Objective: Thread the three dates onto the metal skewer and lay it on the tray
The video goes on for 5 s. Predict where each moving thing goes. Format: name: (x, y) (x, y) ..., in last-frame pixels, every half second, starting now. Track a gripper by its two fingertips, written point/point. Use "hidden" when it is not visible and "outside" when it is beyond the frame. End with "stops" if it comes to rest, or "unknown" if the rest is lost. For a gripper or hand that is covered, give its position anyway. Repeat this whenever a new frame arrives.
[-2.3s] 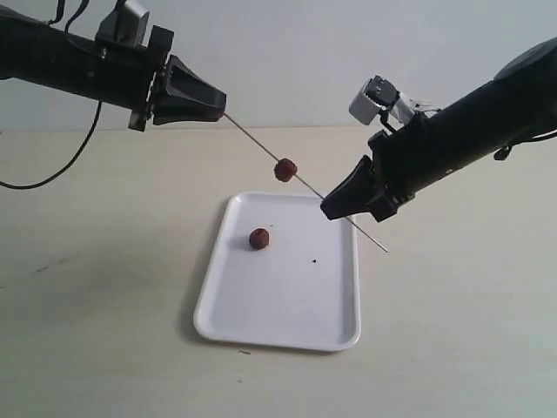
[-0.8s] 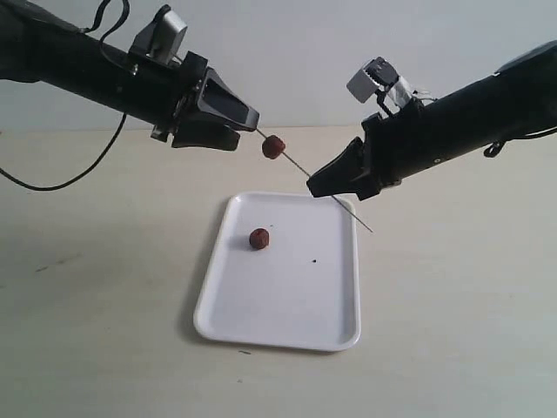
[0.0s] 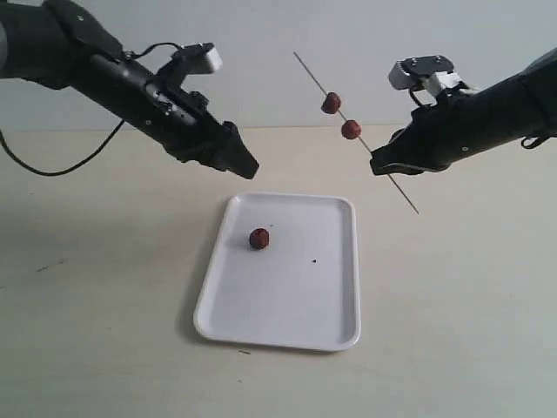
thin metal skewer: (356, 132) (360, 140) (357, 142) (356, 143) (355, 144) (353, 146) (353, 146) (352, 149) (354, 179) (350, 191) (342, 188)
dark red date: (351, 130) (354, 136) (351, 139) (350, 140) (349, 140) (346, 142) (346, 142) (345, 146) (345, 175) (342, 189) (336, 188)
dark red date: (331, 104) (334, 110) (331, 113) (329, 114) (328, 114) (326, 116) (326, 116) (323, 120) (317, 152) (311, 167) (303, 167)
robot's left gripper: (232, 167)/(259, 174) (226, 204)/(255, 234) (241, 220)/(279, 238) (234, 229)/(272, 245) (240, 224)/(278, 239) (244, 236)/(282, 250) (249, 245)/(272, 254) (247, 240)/(262, 246) (254, 182)/(266, 178) (222, 132)/(231, 123) (230, 131)/(239, 122)
robot's right gripper: (372, 167)/(373, 167) (375, 175)/(376, 175) (375, 176)/(375, 176) (372, 178)/(373, 178) (372, 178)/(373, 178) (371, 180)/(372, 180) (370, 180)/(371, 180) (369, 183)/(370, 182) (376, 208)/(377, 207) (383, 226)/(383, 226) (374, 221)/(374, 220)

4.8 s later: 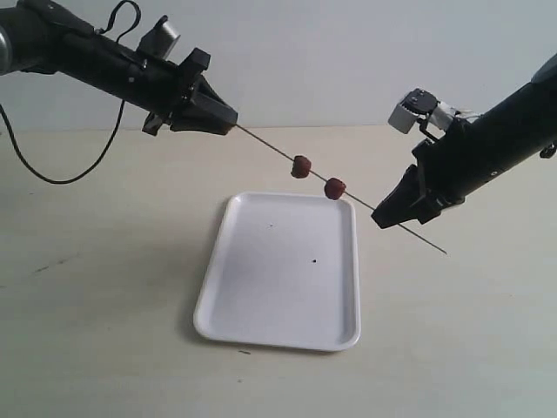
thin metal skewer: (341, 189) (343, 187) (345, 185) (351, 174) (356, 166) (357, 166) (355, 165) (354, 165) (353, 164) (345, 159) (339, 152)
dark red date: (334, 188) (338, 187) (342, 186) (351, 178) (358, 172) (358, 172) (357, 172) (357, 172) (355, 171) (347, 166) (341, 157)
dark red date: (301, 166) (305, 167) (309, 168) (319, 156) (326, 146) (326, 145) (325, 145) (325, 145) (323, 143) (316, 137) (311, 125)
dark red date: hidden hidden (230, 119) (239, 107) (245, 90) (248, 78) (250, 84) (250, 84) (255, 84) (261, 85) (274, 90)
robot's left gripper: (229, 131)/(238, 122) (230, 131)/(239, 122) (231, 125)/(240, 116) (231, 105)/(240, 96) (246, 95)/(256, 85) (253, 88)/(263, 79) (251, 89)/(261, 80) (250, 88)/(260, 80) (256, 89)/(266, 81) (263, 91)/(274, 82) (276, 96)/(287, 87)
robot's right gripper: (373, 221)/(374, 220) (374, 222)/(374, 221) (382, 214)/(382, 213) (400, 196)/(400, 195) (394, 208)/(394, 207) (392, 208)/(392, 207) (391, 208)/(391, 208) (389, 209)/(390, 208) (389, 208)/(389, 207) (378, 205)/(379, 204) (371, 198)/(371, 197)

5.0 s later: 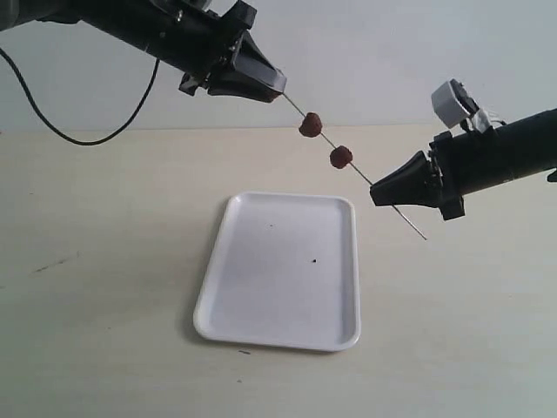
thin metal skewer: (339, 152) (335, 139) (339, 132) (355, 126) (358, 122) (357, 128) (336, 148) (358, 145) (358, 155) (309, 237) (294, 271)
dark red date: (341, 157) (336, 143) (337, 135) (353, 129) (356, 124) (353, 129) (332, 146) (353, 140) (353, 147) (308, 224) (293, 264)
dark red date: (311, 125) (305, 110) (307, 101) (332, 95) (335, 90) (335, 96) (315, 116) (340, 110) (347, 111) (305, 192) (291, 233)
dark red date: (274, 90) (288, 95) (297, 88) (322, 81) (327, 76) (327, 84) (308, 105) (335, 98) (345, 96) (305, 179) (291, 222)
robot's left gripper: (276, 96)/(287, 87) (290, 102)/(302, 95) (284, 108)/(310, 91) (228, 112)/(230, 110) (120, 106)/(121, 105) outside outside (2, 89)/(3, 89) (14, 89)/(14, 89) (36, 95)/(36, 95) (36, 94)/(37, 94)
robot's right gripper: (371, 198)/(371, 197) (365, 183)/(365, 183) (364, 176)/(364, 176) (372, 168)/(373, 168) (372, 163)/(372, 163) (374, 165)/(374, 165) (335, 184)/(336, 184) (360, 169)/(361, 170) (355, 191)/(356, 192) (301, 265)/(302, 266) (285, 299)/(287, 300)

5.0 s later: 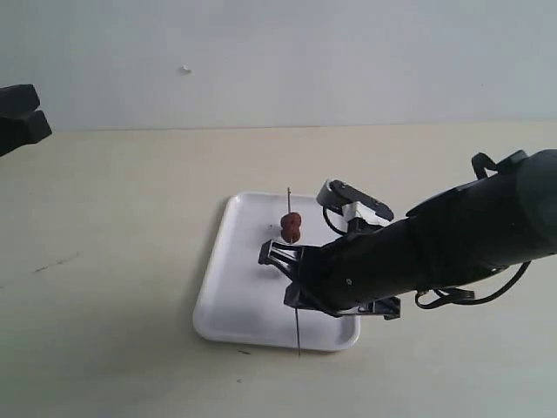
robot's left gripper: (36, 94)/(37, 94) (36, 94)/(37, 94) (34, 112)/(35, 112) outside outside outside outside outside stops
robot's right gripper: (285, 299)/(287, 300) (278, 292)/(305, 302) (279, 227)/(308, 234) (443, 190)/(476, 185) (517, 156)/(538, 150) outside outside outside outside outside outside

